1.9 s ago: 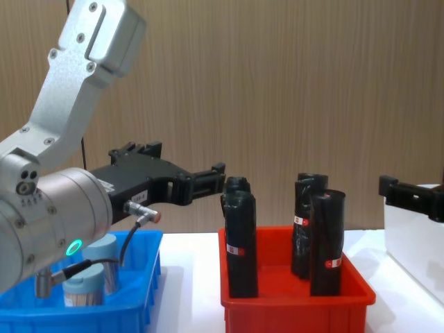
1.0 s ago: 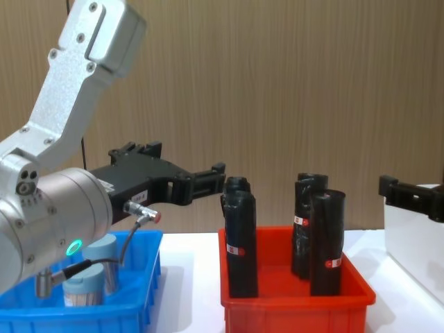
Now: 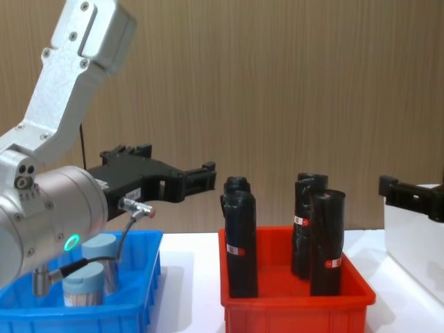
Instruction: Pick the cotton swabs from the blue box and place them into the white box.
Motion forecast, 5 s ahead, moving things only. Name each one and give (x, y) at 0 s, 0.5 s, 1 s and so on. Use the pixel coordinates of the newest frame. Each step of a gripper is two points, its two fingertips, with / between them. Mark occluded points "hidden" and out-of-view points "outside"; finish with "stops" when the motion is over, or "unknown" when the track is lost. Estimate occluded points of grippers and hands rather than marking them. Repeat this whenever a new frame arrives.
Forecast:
clear swab jar with blue lid: (84, 293) (84, 293) (84, 293) (84, 293) (84, 293) (84, 293) (89, 281) (101, 251) (112, 221) (169, 164) (224, 140)
left gripper: (146, 153)/(211, 175) (113, 185)/(177, 200) (80, 216)/(144, 226) (55, 243)/(117, 248) (59, 253)/(117, 258) (64, 263)/(117, 267) (75, 255)/(120, 259) (88, 224)/(128, 230) (101, 194)/(136, 200) (159, 133)/(189, 139) (214, 108)/(243, 110)

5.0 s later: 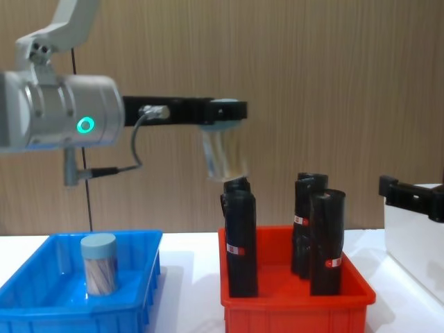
clear swab jar with blue lid: (224, 140) (263, 132) (290, 126) (299, 123) (303, 122) (304, 122) (304, 122) (304, 122) (303, 119) (303, 116) (302, 112)
left gripper: (214, 108)/(243, 110) (255, 99)/(283, 99) (283, 92)/(312, 92) (292, 89)/(321, 89) (295, 87)/(324, 87) (296, 87)/(325, 87) (296, 87)/(325, 87) (296, 87)/(325, 87) (295, 87)/(326, 87) stops
right gripper: (384, 186)/(443, 173) (384, 186)/(443, 173) (383, 186)/(443, 173) (377, 183)/(438, 169) (356, 173)/(416, 157) (333, 169)/(388, 153) (317, 162)/(369, 149) (303, 155)/(353, 143) (295, 148)/(340, 138) (289, 142)/(328, 134) (282, 135)/(316, 129)

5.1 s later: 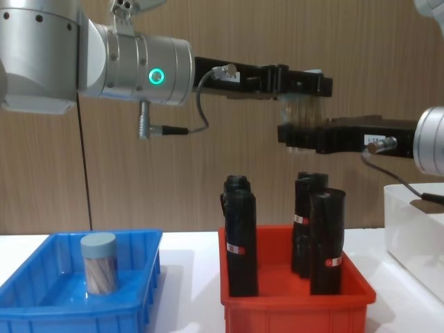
clear swab jar with blue lid: (302, 111) (304, 110) (320, 124) (373, 146) (414, 152) hidden hidden hidden hidden hidden hidden
left gripper: (288, 88)/(329, 87) (280, 91)/(332, 86) (280, 91)/(332, 86) (280, 91)/(332, 86) (280, 91)/(332, 86) (280, 91)/(332, 86) (280, 91)/(332, 86) (280, 91)/(332, 86) (276, 94)/(328, 91) (253, 112)/(305, 117) (219, 133)/(274, 147)
right gripper: (282, 134)/(315, 128) (283, 132)/(316, 126) (301, 146)/(333, 140) (353, 166)/(386, 159) (393, 171)/(427, 166) outside outside outside outside outside outside

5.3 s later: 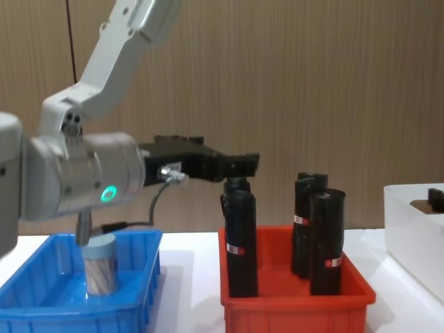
left gripper: (199, 146)/(255, 164) (171, 150)/(232, 173) (158, 152)/(221, 176) stops
right gripper: (432, 198)/(443, 186) (402, 191)/(443, 178) (386, 187)/(443, 174) (383, 186)/(443, 173) (373, 192)/(431, 179) (357, 201)/(411, 188) (336, 204)/(389, 193) (322, 204)/(373, 193) (317, 205)/(363, 195) (311, 207)/(349, 198) (307, 203)/(335, 194)

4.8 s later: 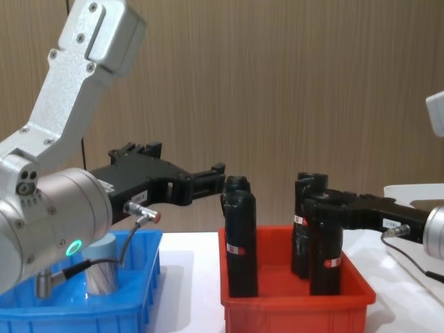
black garbage bag roll: (325, 246) (328, 232) (330, 219) (339, 197) (374, 148) (418, 123) hidden hidden hidden hidden hidden
right gripper: (307, 209)/(334, 200) (308, 193)/(336, 185) (309, 178)/(338, 170) (316, 154)/(347, 147) (352, 101)/(386, 95) (394, 76)/(429, 71) outside outside outside outside outside

